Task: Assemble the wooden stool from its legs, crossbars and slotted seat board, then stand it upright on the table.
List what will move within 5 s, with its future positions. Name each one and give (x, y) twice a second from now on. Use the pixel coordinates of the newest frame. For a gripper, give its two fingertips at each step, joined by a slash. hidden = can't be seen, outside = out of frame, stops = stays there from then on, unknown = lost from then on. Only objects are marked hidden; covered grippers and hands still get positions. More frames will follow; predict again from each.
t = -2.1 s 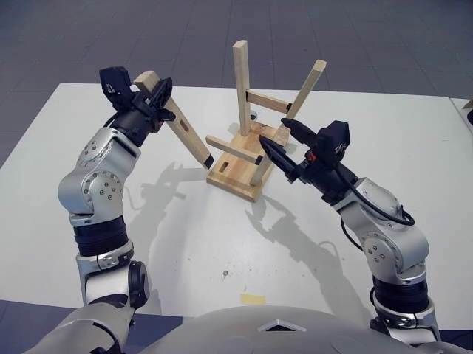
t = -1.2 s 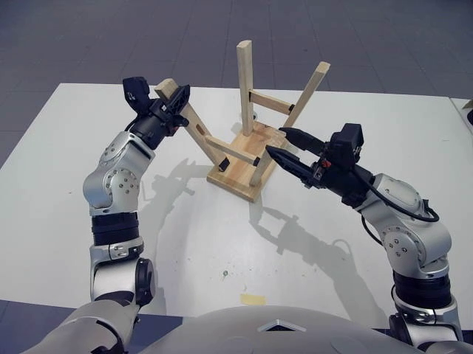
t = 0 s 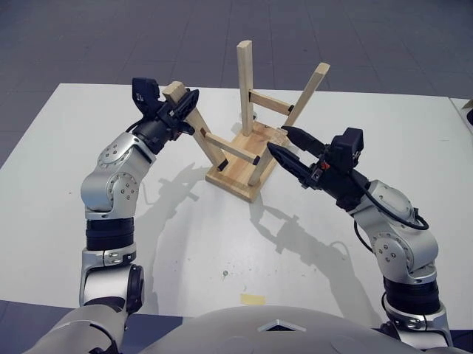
wooden stool: (259, 135) (259, 135) (254, 134) (251, 133) (252, 133) (251, 133) (251, 133) (238, 136) (237, 136) (239, 138) (242, 144)
wooden stool leg: (196, 126) (201, 128) (200, 128) (196, 129) (194, 130) (205, 137) (206, 136) (183, 120) (180, 117) (189, 112) (209, 108)
left gripper: (198, 90)/(183, 91) (205, 96)/(191, 94) (204, 98)/(190, 95) (200, 100)/(182, 98) outside (218, 75)/(178, 69) (188, 2)/(140, 8) (106, 70)/(64, 73) (166, 183)/(141, 157) (218, 182)/(193, 154) (217, 188)/(197, 159)
right gripper: (267, 143)/(282, 127) (263, 142)/(277, 126) (261, 136)/(276, 122) (269, 106)/(294, 89) (274, 90)/(307, 70) (276, 94)/(310, 80) (344, 55)/(378, 66) (235, 156)/(266, 139) (285, 162)/(313, 151) (266, 168)/(286, 147) (272, 192)/(290, 171)

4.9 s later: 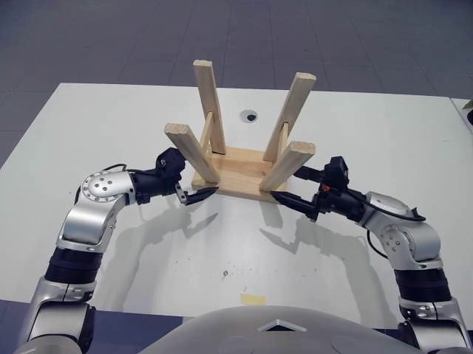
wooden stool: (242, 143) (244, 145) (247, 146) (256, 162) (265, 178) (271, 185) (276, 185) (283, 186) (287, 187) (287, 185) (287, 168)
wooden stool leg: (210, 107) (208, 110) (208, 111) (219, 137) (229, 163) (234, 174) (237, 174) (242, 174) (244, 174) (244, 175) (239, 173)
left gripper: (219, 188)/(197, 159) (210, 189)/(194, 160) (217, 186)/(207, 170) (205, 161)/(197, 153) (193, 136)/(187, 136) (196, 168)/(191, 153) (210, 237)/(206, 194) (215, 214)/(211, 185) (226, 204)/(223, 179) (230, 211)/(229, 185) (226, 188)/(223, 177)
right gripper: (271, 192)/(290, 170) (277, 190)/(291, 171) (272, 187)/(285, 176) (289, 184)/(297, 179) (306, 181)/(310, 182) (310, 201)/(317, 192) (304, 235)/(320, 206) (306, 237)/(320, 214) (307, 239)/(319, 219) (310, 236)/(321, 218) (321, 204)/(329, 194)

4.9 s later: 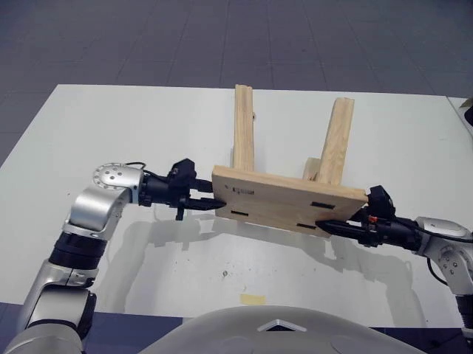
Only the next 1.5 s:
wooden stool: (287, 179) (288, 123) (283, 113) (279, 105)
wooden stool leg: (241, 177) (231, 157) (233, 142) (234, 130)
left gripper: (226, 204)/(224, 190) (223, 121)/(219, 127) (171, 94)/(144, 99) (129, 73)/(84, 77)
right gripper: (316, 223)/(325, 209) (344, 128)/(343, 134) (352, 131)/(372, 141) (358, 134)/(396, 147)

